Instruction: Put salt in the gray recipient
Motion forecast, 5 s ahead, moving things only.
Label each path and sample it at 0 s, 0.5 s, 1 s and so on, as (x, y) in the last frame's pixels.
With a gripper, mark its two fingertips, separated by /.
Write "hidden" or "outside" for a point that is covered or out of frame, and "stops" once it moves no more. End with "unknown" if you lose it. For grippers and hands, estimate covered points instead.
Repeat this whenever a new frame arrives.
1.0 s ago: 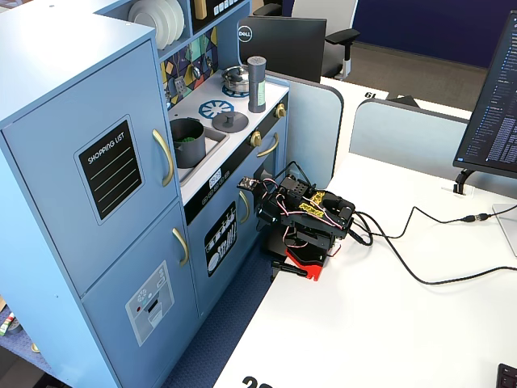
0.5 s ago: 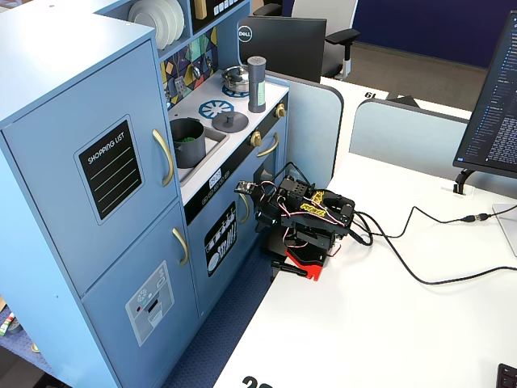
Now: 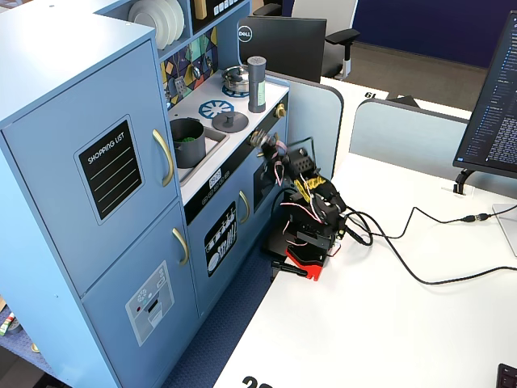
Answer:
gray salt shaker: (257, 84) (257, 84) (257, 84) (257, 84) (256, 84) (246, 76) (210, 88) (190, 94) (182, 97) (174, 99) (170, 99)
black robot gripper: (261, 179)/(264, 179) (263, 103)/(275, 105) (248, 94)/(271, 95) (238, 86)/(264, 83) (229, 79)/(258, 78) (232, 73)/(248, 71) (198, 76)/(208, 90) (181, 78)/(187, 101) (176, 81)/(177, 106) (170, 84)/(168, 111) (164, 84)/(164, 112)

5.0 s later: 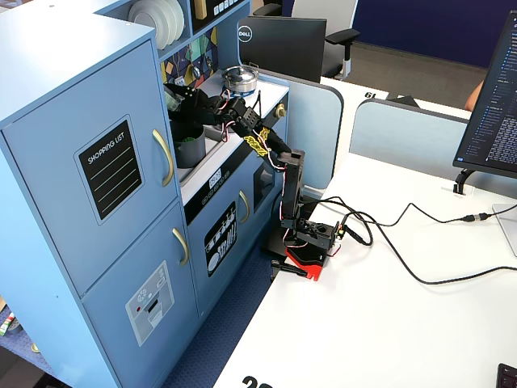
gray salt shaker: (170, 99) (169, 103) (209, 79) (246, 75) (254, 73) (254, 78) (255, 83) stops
black robot gripper: (164, 84)/(164, 112) (164, 88)/(165, 116) (200, 68)/(212, 79) (235, 72)/(250, 70) (241, 70)/(258, 68) (240, 74)/(258, 74) (242, 80)/(258, 78) (236, 80)/(259, 81) (236, 91)/(264, 92) (249, 148)/(266, 148) (254, 218)/(257, 217)

